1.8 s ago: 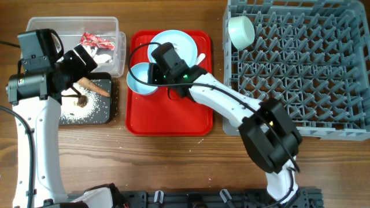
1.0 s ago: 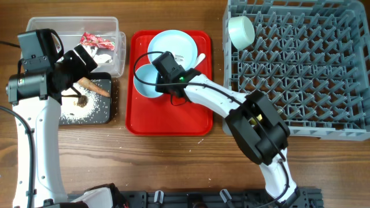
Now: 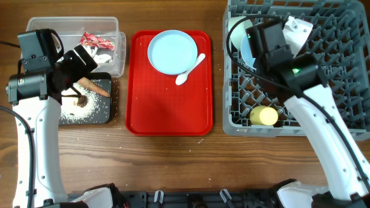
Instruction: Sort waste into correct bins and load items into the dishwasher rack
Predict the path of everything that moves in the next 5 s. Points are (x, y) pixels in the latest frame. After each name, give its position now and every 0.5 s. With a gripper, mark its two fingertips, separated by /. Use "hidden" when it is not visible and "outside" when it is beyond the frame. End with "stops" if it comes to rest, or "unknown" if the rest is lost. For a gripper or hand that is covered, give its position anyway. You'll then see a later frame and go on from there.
light blue bowl: (254, 51) (264, 45) (266, 47) (256, 61) (243, 73) stops
light blue plate: (172, 52) (172, 52) (172, 52) (172, 52) (172, 52) (172, 52) (172, 52) (172, 52) (167, 57) (161, 61) hidden
robot's right gripper: (284, 53)/(285, 54) (283, 45)/(283, 45) (266, 34)/(266, 34) (254, 45)/(255, 44) (224, 66)/(236, 50) (171, 47)/(187, 46) (187, 62)/(194, 65) (189, 66)/(195, 68) (191, 67)/(192, 67) (185, 67)/(187, 68) (183, 53)/(183, 53)

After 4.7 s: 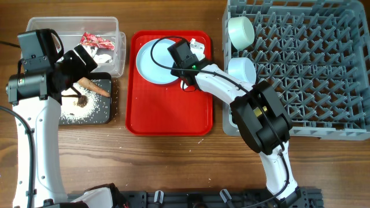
light blue plate: (159, 61) hidden hidden hidden hidden (278, 47) stops
robot's right gripper: (184, 67)/(184, 67) (210, 29)/(210, 29) (329, 15)/(329, 15) (297, 25)/(299, 24) (258, 33)/(285, 27) (171, 66)/(187, 70) (184, 82)/(193, 87) (184, 80)/(185, 80) (214, 59)/(215, 59) (273, 85)/(275, 88) (243, 76)/(272, 87)

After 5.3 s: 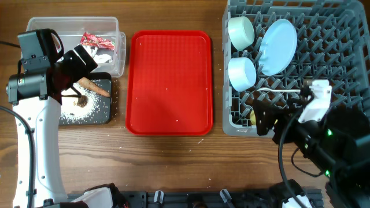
robot's left gripper: (63, 77)/(90, 59) (63, 77)/(90, 59) (63, 77)/(90, 59) (63, 77)/(90, 58) (63, 77)/(90, 59) (71, 81)/(103, 75) (90, 112)/(119, 109) stops
robot's right gripper: (254, 101)/(287, 99) (242, 97)/(273, 84) (249, 110)/(281, 98) (247, 112)/(277, 103) stops

